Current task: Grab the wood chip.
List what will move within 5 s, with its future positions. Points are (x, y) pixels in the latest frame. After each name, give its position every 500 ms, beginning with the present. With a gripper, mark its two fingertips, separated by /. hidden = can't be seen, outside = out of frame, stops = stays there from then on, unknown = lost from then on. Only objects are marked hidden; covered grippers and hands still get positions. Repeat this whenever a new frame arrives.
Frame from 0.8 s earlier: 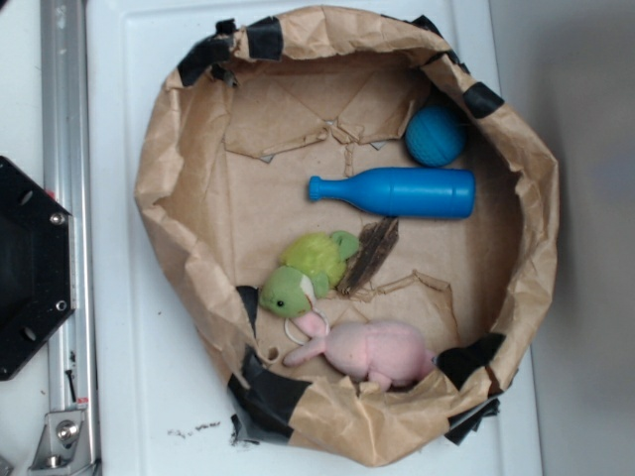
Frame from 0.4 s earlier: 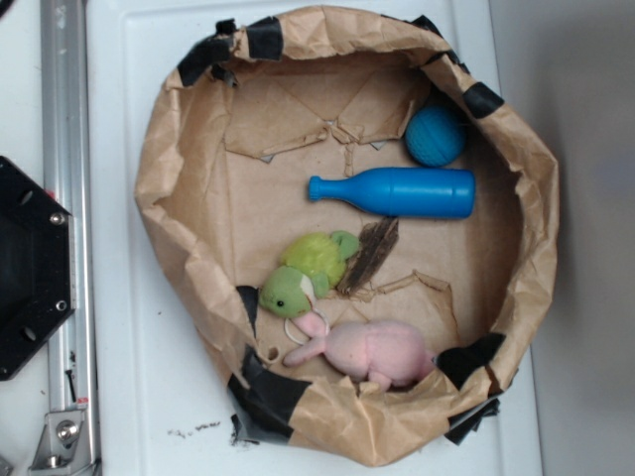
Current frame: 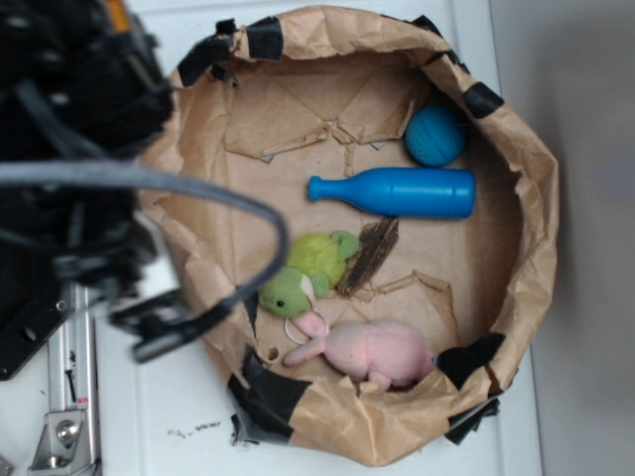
brown wood chip: (369, 255) (369, 255) (369, 255) (369, 255) (369, 255) (369, 255) (369, 255) (366, 253) (360, 249) (353, 252) (348, 257)
blue plastic bottle: (401, 192) (401, 192) (401, 192) (401, 192) (407, 194) (414, 196) (414, 195) (425, 204) (444, 221) (449, 229) (446, 229)
robot's right gripper: (115, 124)/(158, 240) (285, 134)/(353, 212) (288, 138)/(354, 217) (329, 148)/(390, 217) (373, 186)/(424, 258) (321, 184)/(376, 252) (321, 141)/(372, 211) (322, 141)/(373, 210) (373, 184)/(416, 251) (359, 211)/(394, 263) (358, 243)/(385, 284)

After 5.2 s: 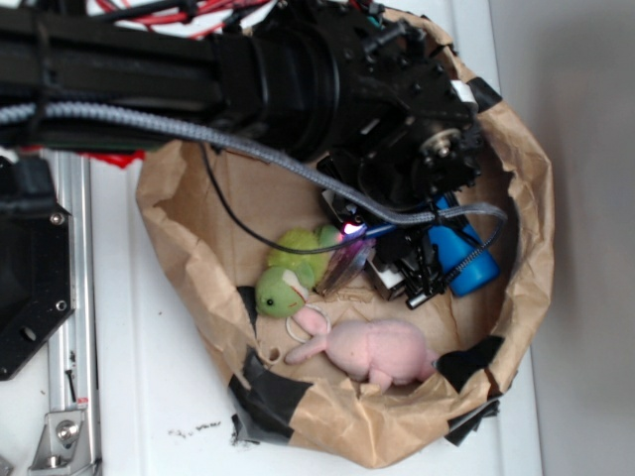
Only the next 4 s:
brown wood chip: (348, 257) (352, 244) (352, 242) (353, 245) (355, 248) (356, 254) (347, 262) (341, 267) (382, 243)
green plush turtle: (296, 270) (253, 247) (239, 241) stops
robot's right gripper: (358, 245)/(386, 286) (406, 198)/(421, 235) (449, 159)/(462, 194) (375, 193)/(408, 265) (360, 236)/(393, 312) (368, 248)/(396, 324) (359, 263)/(375, 309) (352, 272)/(366, 311) (403, 232)/(417, 273)

